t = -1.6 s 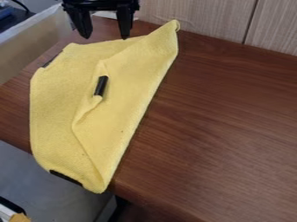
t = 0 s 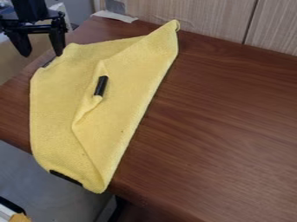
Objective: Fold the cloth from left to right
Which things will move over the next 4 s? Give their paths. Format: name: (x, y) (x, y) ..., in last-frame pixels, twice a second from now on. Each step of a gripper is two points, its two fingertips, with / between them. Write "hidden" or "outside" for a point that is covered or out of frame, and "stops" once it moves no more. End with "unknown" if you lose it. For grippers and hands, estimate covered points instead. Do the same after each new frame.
yellow cloth: (95, 99) (94, 98) (92, 97) (95, 97) (101, 99) (106, 106) (108, 108) stops
black robot gripper: (26, 57)/(59, 56) (34, 61)/(57, 61) (43, 65)/(55, 65) (65, 57)/(73, 58) (96, 42)/(104, 43) (122, 64)/(129, 65) (119, 68)/(139, 72) (110, 61)/(143, 67) (106, 45)/(140, 49)

